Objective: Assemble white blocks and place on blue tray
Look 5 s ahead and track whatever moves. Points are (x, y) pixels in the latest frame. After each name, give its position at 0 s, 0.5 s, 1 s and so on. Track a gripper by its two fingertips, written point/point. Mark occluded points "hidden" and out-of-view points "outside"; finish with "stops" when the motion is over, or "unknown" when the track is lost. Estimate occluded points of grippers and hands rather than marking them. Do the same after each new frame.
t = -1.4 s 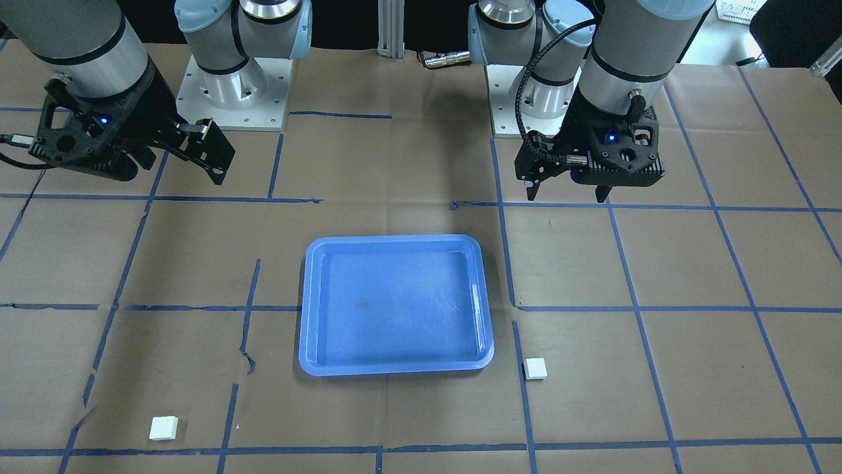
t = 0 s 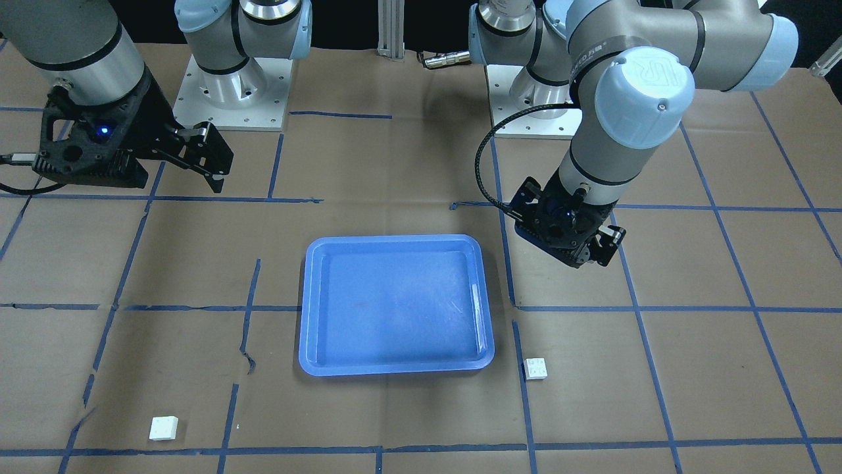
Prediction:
small white block: (535, 369) (535, 369) (535, 369) (535, 369) (535, 369) (535, 368) (534, 364) (533, 360) (513, 339) (460, 315) (423, 301)
robot's left gripper: (572, 280)/(525, 245) (568, 344)/(531, 298) (555, 401)/(534, 346) (551, 414)/(546, 359) (543, 409)/(542, 357) (539, 395)/(539, 345) (540, 382)/(539, 356) (538, 377)/(538, 358) (525, 348)/(523, 327) (458, 313)/(455, 293) (430, 304)/(428, 285)
robot's right gripper: (218, 188)/(147, 191) (211, 190)/(143, 218) (161, 215)/(106, 265) (76, 270)/(31, 336) (18, 358)/outside (56, 374)/(34, 449) (101, 384)/(85, 451) (133, 381)/(120, 444) (149, 393)/(138, 453) (157, 401)/(145, 460) (167, 395)/(157, 452)

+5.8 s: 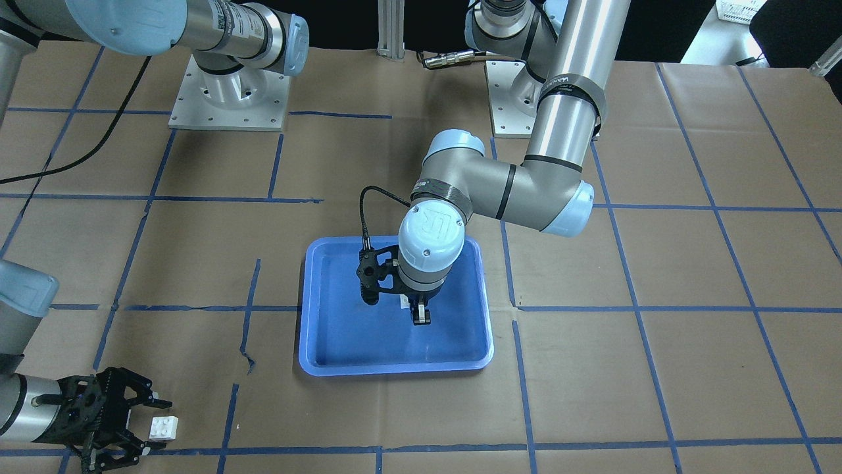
small white block: (163, 428) (163, 428) (157, 429) (152, 423) (149, 395) (197, 360) (261, 341) (326, 335) (345, 322) (366, 311) (379, 301)
robot's left gripper: (415, 305)/(413, 288) (416, 302)/(415, 285) (418, 308)/(415, 276) (419, 309)/(416, 270) (433, 292)/(424, 246) (477, 263)/(460, 215) (503, 242)/(483, 194) stops
robot's right gripper: (169, 406)/(162, 445) (167, 414)/(162, 443) (164, 419)/(160, 441) (151, 417)/(145, 441) (151, 386)/(145, 410) (195, 341)/(190, 363) (270, 331)/(264, 351) (334, 326)/(327, 344) (351, 315)/(344, 332) (368, 304)/(362, 321) (384, 294)/(380, 310)

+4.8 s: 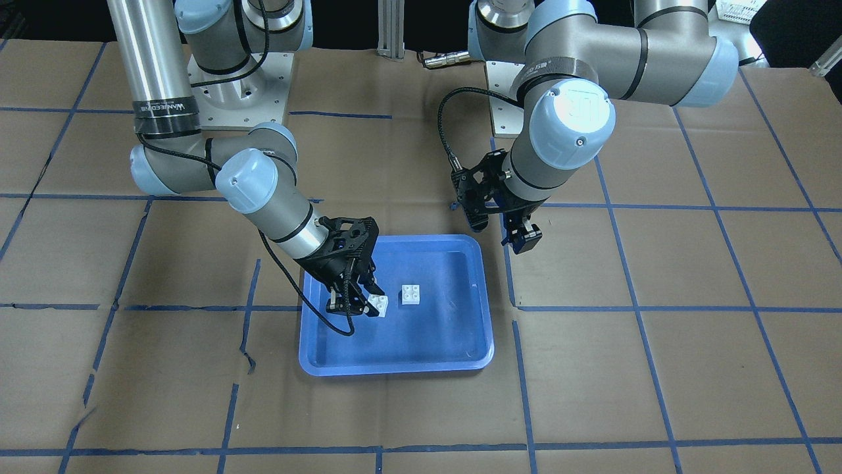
small white block: (378, 304) (380, 296) (383, 294) (386, 294) (389, 294) stops
robot's left gripper: (506, 239)/(486, 192) (506, 239)/(486, 192) (512, 239)/(493, 193) (531, 240)/(508, 195) (551, 230)/(510, 195) (570, 222)/(514, 200) (582, 203)/(521, 194) (587, 192)/(525, 189) (588, 191)/(526, 188) (594, 193)/(532, 190) (599, 194)/(537, 192)
robot's right gripper: (380, 298)/(375, 314) (384, 288)/(381, 304) (387, 287)/(385, 302) (390, 287)/(388, 302) (391, 287)/(389, 302) stops

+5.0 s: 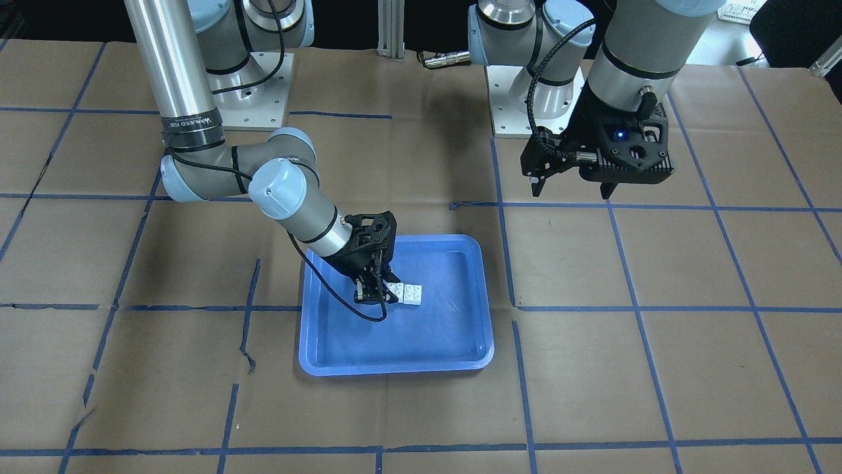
robot's left gripper: (599, 194)/(537, 192) (618, 203)/(558, 204) (634, 211)/(576, 215) (639, 211)/(579, 215) (646, 212)/(587, 217) (650, 209)/(592, 215) (654, 210)/(597, 216) (659, 207)/(602, 214) (668, 209)/(610, 217) stops
robot's right gripper: (397, 285)/(395, 300) (397, 285)/(395, 300) (396, 281)/(394, 303) (396, 280)/(394, 303) (395, 268)/(387, 309) (392, 262)/(382, 305) (370, 245)/(355, 291) (323, 230)/(285, 272) (269, 213)/(207, 234) (232, 183)/(163, 187) (225, 177)/(158, 171)

